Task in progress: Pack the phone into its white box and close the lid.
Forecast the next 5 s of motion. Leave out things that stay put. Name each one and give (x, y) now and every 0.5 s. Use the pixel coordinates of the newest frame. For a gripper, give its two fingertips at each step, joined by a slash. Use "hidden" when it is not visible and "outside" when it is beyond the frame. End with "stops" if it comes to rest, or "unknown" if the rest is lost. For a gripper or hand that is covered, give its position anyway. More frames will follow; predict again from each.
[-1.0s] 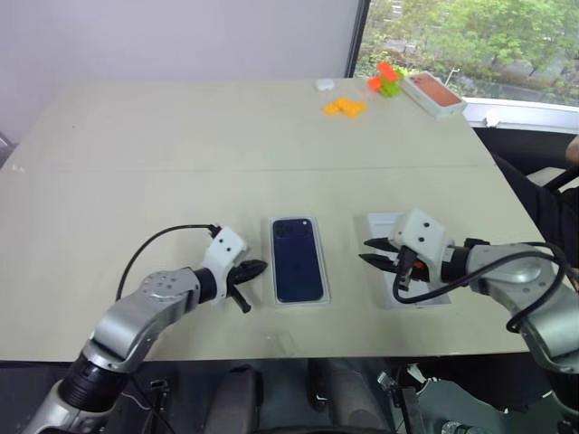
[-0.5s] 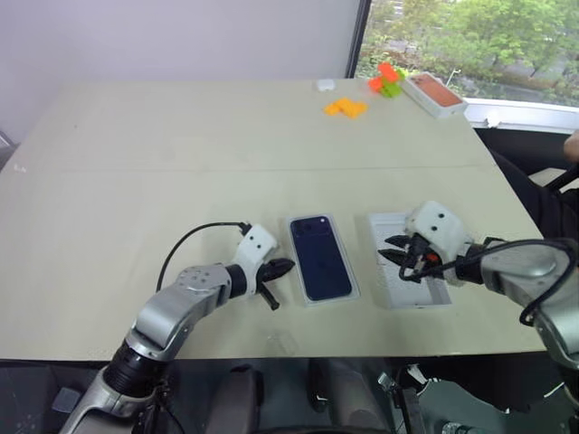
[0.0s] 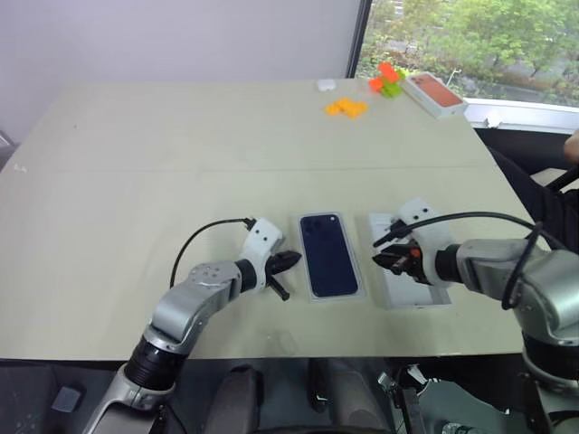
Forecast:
white box lid with blue phone picture: (409, 260) (406, 252) (360, 234) (273, 219) (284, 247) (314, 249) (324, 254) stops
left gripper: (302, 255)/(301, 257) (288, 251)/(288, 253) (265, 245)/(264, 247) (237, 236)/(236, 238) (250, 238)/(249, 240) (295, 232)/(294, 234) (283, 226)/(282, 228) (273, 244)/(272, 246) (293, 250)/(292, 252) (287, 251)/(286, 253) (293, 252)/(292, 254)
right gripper: (372, 258)/(380, 251) (373, 258)/(379, 250) (337, 239)/(341, 235) (259, 205)/(267, 213) (275, 217)/(283, 225) (338, 192)/(348, 195) (363, 214)/(382, 202) (356, 236)/(364, 228) (350, 246)/(352, 244) stops

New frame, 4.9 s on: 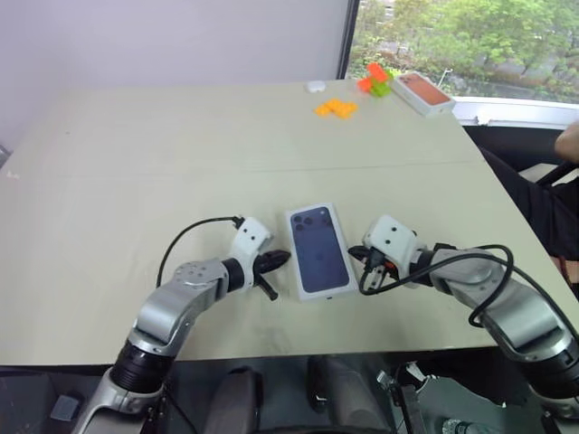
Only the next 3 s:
white box lid with blue phone picture: (320, 251) (327, 249) (329, 250) (333, 251) stops
left gripper: (291, 254)/(290, 256) (298, 246)/(297, 248) (299, 250)/(299, 252) (298, 215)/(297, 218) (260, 207)/(260, 209) (209, 216)/(208, 219) (158, 226)/(157, 229)
right gripper: (347, 251)/(349, 250) (353, 247)/(355, 245) (354, 249)/(356, 247) (375, 238)/(377, 236) (383, 231)/(386, 230) (388, 226)/(391, 224) (393, 220)/(395, 218)

